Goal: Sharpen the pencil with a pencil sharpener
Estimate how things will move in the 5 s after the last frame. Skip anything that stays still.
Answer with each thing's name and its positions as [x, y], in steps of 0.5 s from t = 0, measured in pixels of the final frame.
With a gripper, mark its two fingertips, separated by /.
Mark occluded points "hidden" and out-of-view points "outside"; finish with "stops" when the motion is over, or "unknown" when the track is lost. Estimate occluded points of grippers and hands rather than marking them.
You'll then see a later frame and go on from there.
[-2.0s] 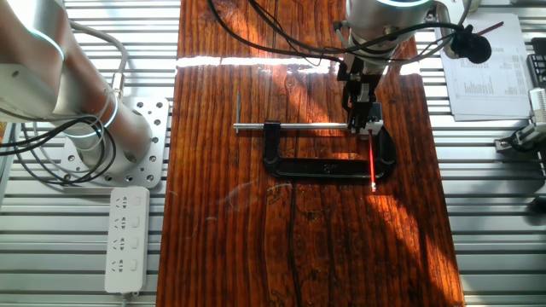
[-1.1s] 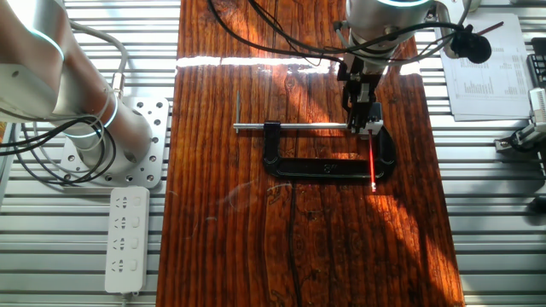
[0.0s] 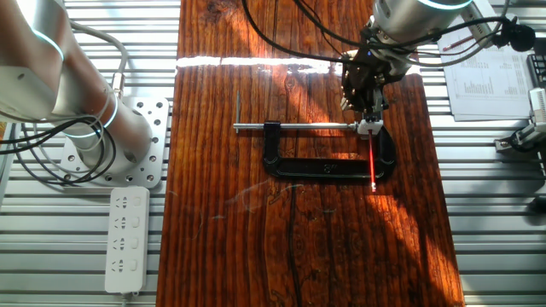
gripper: [346, 107]/[346, 107] [346, 107]/[346, 107] [346, 106]/[346, 106] [351, 104]/[351, 104] [366, 99]/[366, 99] [380, 90]/[380, 90] [394, 82]/[394, 82] [399, 68]/[399, 68] [391, 68]/[391, 68] [391, 72]/[391, 72] [379, 73]/[387, 74]

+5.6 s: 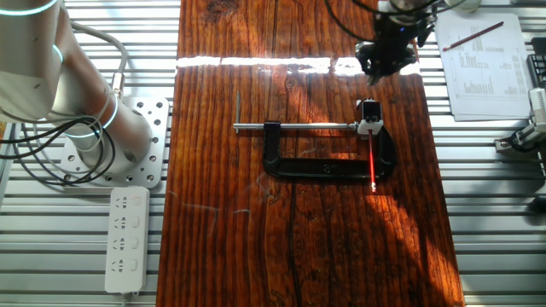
gripper: [372, 83]/[372, 83] [370, 85]/[370, 85] [366, 88]/[366, 88] [366, 89]/[366, 89] [367, 89]/[367, 89] [363, 89]/[370, 89] [358, 96]/[366, 96] [359, 100]/[367, 100] [358, 102]/[366, 102] stops

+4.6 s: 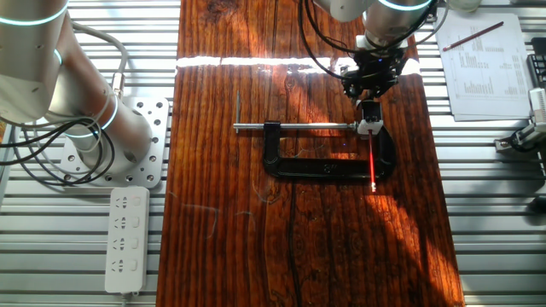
gripper: [356, 105]/[364, 105] [356, 105]/[364, 105] [357, 105]/[363, 105] [358, 105]/[362, 105] [358, 105]/[361, 105] [358, 105]/[362, 106] [358, 106]/[362, 106] [360, 106]/[363, 106] [362, 107]/[366, 107] [366, 107]/[370, 107] [367, 107]/[371, 107]

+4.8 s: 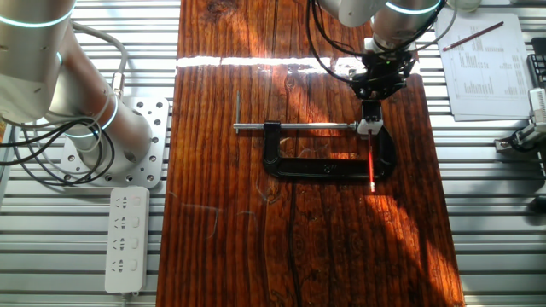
gripper: [367, 107]/[370, 107] [368, 106]/[372, 106] [371, 106]/[374, 106] [373, 105]/[377, 105] [374, 104]/[378, 104] stops

